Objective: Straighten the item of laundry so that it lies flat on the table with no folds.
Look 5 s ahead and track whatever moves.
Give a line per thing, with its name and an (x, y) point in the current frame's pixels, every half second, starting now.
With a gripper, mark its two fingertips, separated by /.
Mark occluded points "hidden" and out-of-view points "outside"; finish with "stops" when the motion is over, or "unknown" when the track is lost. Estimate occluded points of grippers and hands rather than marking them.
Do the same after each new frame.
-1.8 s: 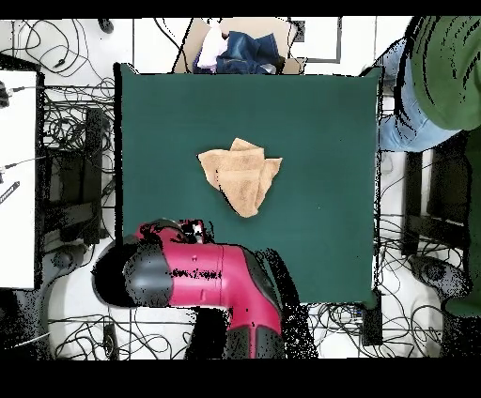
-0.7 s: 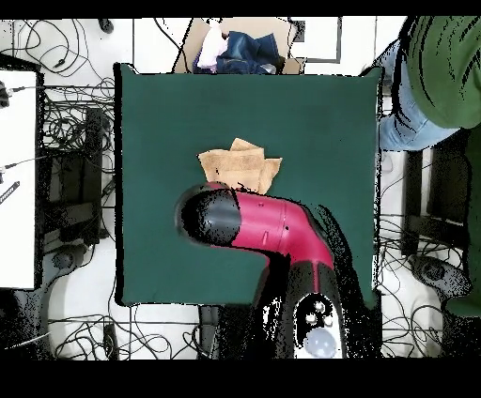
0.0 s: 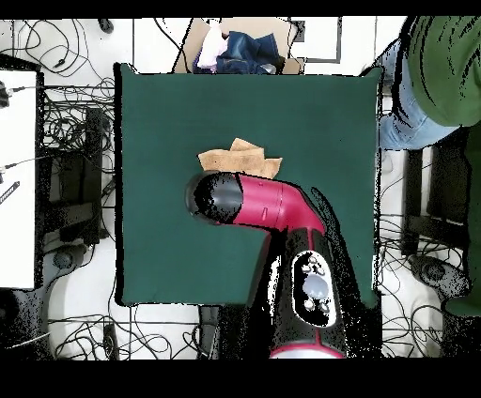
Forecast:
gripper: (220, 187)/(236, 187) (211, 171)/(228, 170) (208, 152)/(224, 151) (209, 142)/(226, 141) (208, 146)/(224, 145) (205, 142)/(220, 141) (205, 137)/(220, 136) (206, 138)/(220, 137) (202, 146)/(217, 145) (180, 181)/(194, 187) (177, 191)/(190, 198)

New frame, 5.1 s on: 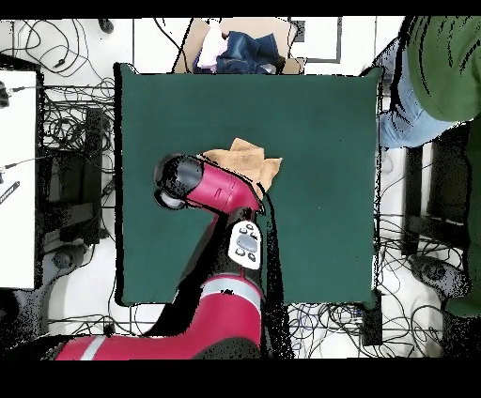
gripper: (177, 190)/(189, 198) (164, 190)/(176, 199) (146, 191)/(157, 204) (162, 200)/(171, 215) (207, 207)/(216, 220) (240, 191)/(250, 203) (225, 183)/(236, 196) (207, 178)/(219, 190) (193, 165)/(205, 177) (192, 158)/(203, 169) (198, 170)/(210, 180)

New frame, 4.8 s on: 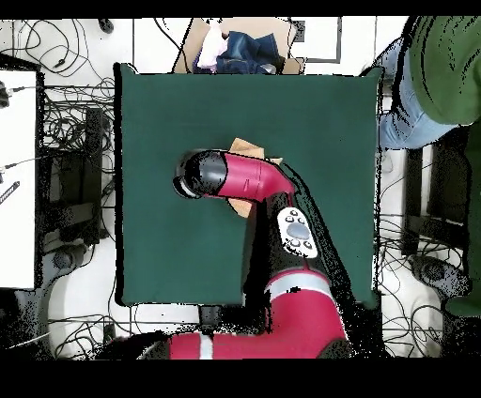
gripper: (197, 169)/(208, 179) (204, 169)/(215, 178) (203, 167)/(214, 176) (198, 160)/(210, 169) (203, 158)/(215, 167) (214, 162)/(226, 171) (214, 169)/(226, 177) (214, 170)/(226, 177) (216, 150)/(228, 158) (215, 128)/(227, 137) (212, 121)/(224, 130)

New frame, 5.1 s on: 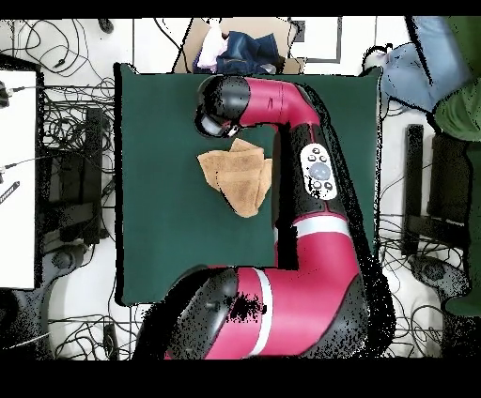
gripper: (212, 121)/(224, 130) (208, 119)/(221, 128) (205, 132)/(218, 141) (205, 138)/(217, 147) (204, 138)/(217, 147) (204, 140)/(216, 148) (203, 136)/(216, 145) (200, 147)/(212, 155) (197, 156)/(209, 164) (196, 160)/(208, 168) (195, 164)/(207, 172)

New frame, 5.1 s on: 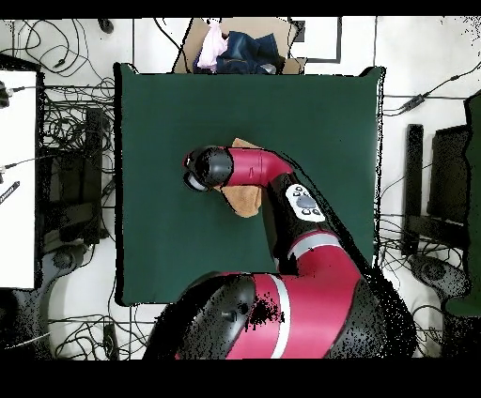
gripper: (195, 165)/(207, 173) (195, 166)/(206, 174) (196, 162)/(207, 170) (197, 146)/(209, 154) (198, 140)/(209, 148) (199, 138)/(210, 147) (206, 138)/(206, 138) (206, 138)/(206, 138) (203, 131)/(214, 140) (209, 129)/(220, 137) (211, 126)/(223, 135)

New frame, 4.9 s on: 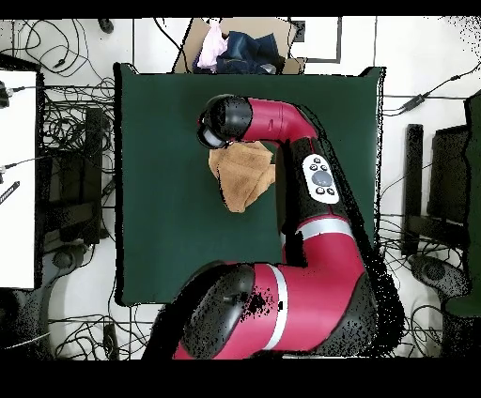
gripper: (211, 126)/(223, 136) (212, 126)/(224, 135) (206, 146)/(221, 150) (209, 144)/(222, 136) (209, 139)/(220, 129) (214, 152)/(224, 142) (221, 164)/(231, 155) (220, 161)/(230, 152) (224, 153)/(235, 144) (224, 131)/(236, 122) (217, 131)/(227, 121)

